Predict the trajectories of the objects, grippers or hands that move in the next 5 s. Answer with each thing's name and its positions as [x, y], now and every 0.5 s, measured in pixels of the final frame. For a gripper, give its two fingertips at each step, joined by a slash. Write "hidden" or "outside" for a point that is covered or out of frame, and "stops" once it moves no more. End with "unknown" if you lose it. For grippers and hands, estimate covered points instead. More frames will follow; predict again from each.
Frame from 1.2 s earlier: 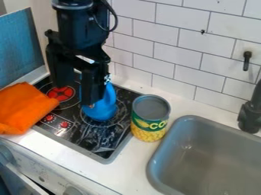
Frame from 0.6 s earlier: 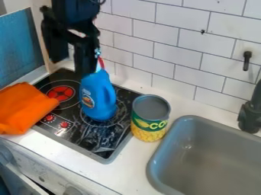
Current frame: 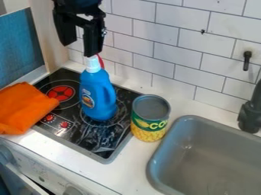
blue detergent bottle: [98, 90] [98, 90] [98, 90] [98, 90] [86, 68] [63, 42] [43, 37] [51, 44] [58, 51] [59, 55] [54, 58]
black robot gripper: [69, 43]/[93, 55] [75, 53]/[99, 64] [81, 59]/[101, 68] [84, 63]/[99, 68] [70, 42]/[82, 46] [45, 17]/[57, 20] [29, 13]/[40, 15] [36, 20]/[47, 22] [43, 28]/[54, 30] [42, 34]/[56, 36] [37, 39]/[54, 41]

